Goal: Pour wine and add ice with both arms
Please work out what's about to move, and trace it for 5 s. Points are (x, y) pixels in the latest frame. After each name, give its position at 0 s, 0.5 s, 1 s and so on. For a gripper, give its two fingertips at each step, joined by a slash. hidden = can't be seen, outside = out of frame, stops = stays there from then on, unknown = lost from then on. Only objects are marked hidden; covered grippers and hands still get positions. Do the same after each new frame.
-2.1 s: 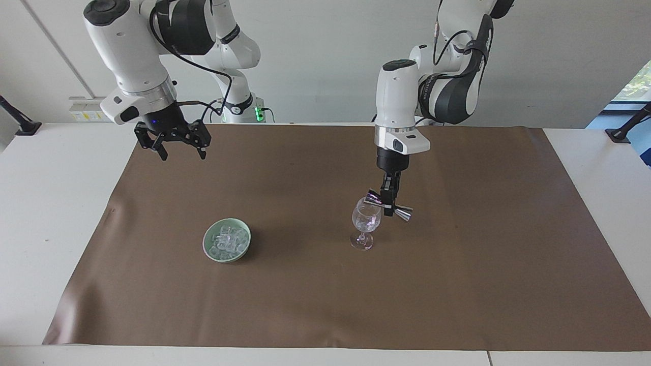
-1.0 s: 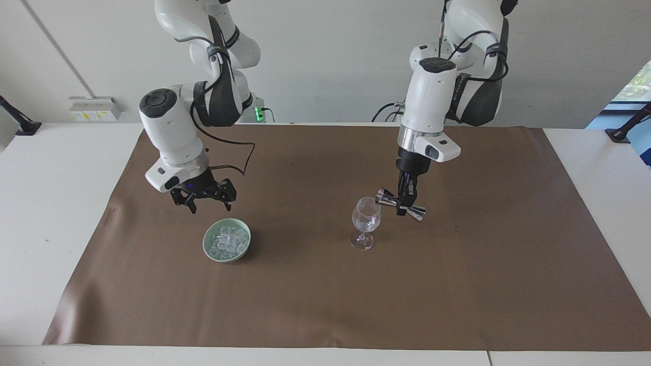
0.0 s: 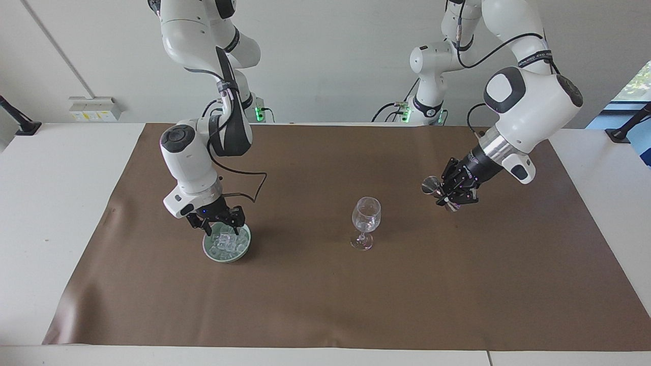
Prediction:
metal jigger: (439, 194) (457, 191) (473, 194) (483, 204) (490, 214) (491, 221) (490, 225) (487, 225) (484, 226) stops
clear ice cube: (225, 237) (225, 237) (225, 237) (225, 235) (246, 225) (284, 211) (327, 191) (355, 178) (362, 186) (364, 194) (366, 199)
robot's left gripper: (440, 204)/(438, 198) (456, 201)/(454, 195) (467, 202)/(464, 196) (479, 215)/(474, 209) (489, 225)/(483, 220) (488, 231)/(482, 226) (487, 236)/(481, 231) (484, 237)/(478, 232) (481, 238)/(475, 234) (482, 239)/(474, 233) (494, 243)/(469, 223)
robot's right gripper: (211, 234)/(237, 233) (215, 236)/(235, 235) (221, 239)/(230, 238) (220, 239)/(228, 239) (240, 226)/(249, 224) (279, 212)/(289, 209) (320, 193)/(330, 190) (349, 180)/(359, 177) (357, 186)/(366, 184) (360, 198)/(370, 196) (361, 201)/(371, 198)

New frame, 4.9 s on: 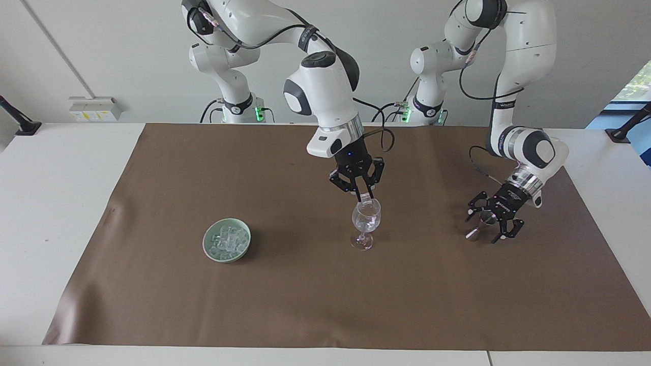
clear ice cube: (365, 198) (368, 202) (368, 203) (368, 208) (367, 218) stops
robot's left gripper: (492, 243)/(469, 224) (496, 242)/(471, 223) (517, 224)/(494, 204) (540, 202)/(519, 181) (553, 190)/(534, 170) (565, 176)/(549, 156) (555, 170)/(552, 152) (531, 162)/(549, 149) (496, 150)/(528, 144) (498, 141)/(534, 140) (503, 142)/(538, 142)
robot's right gripper: (361, 199)/(371, 197) (365, 204)/(374, 202) (364, 205)/(373, 203) (363, 205)/(374, 202) (362, 206)/(374, 202) (329, 205)/(344, 201) (247, 186)/(278, 183) (197, 170)/(235, 170) (166, 141)/(206, 140) (140, 106)/(179, 106) (146, 104)/(184, 105)

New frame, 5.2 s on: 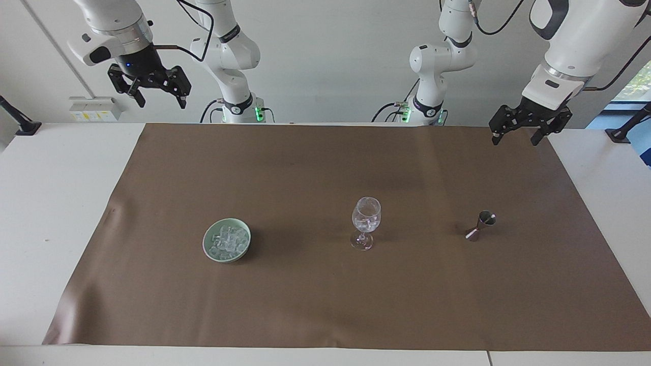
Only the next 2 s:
robot's left gripper: (496, 142)/(533, 142) (500, 142)/(536, 142) (500, 142)/(537, 142) (502, 143)/(537, 143) (508, 132)/(544, 132)

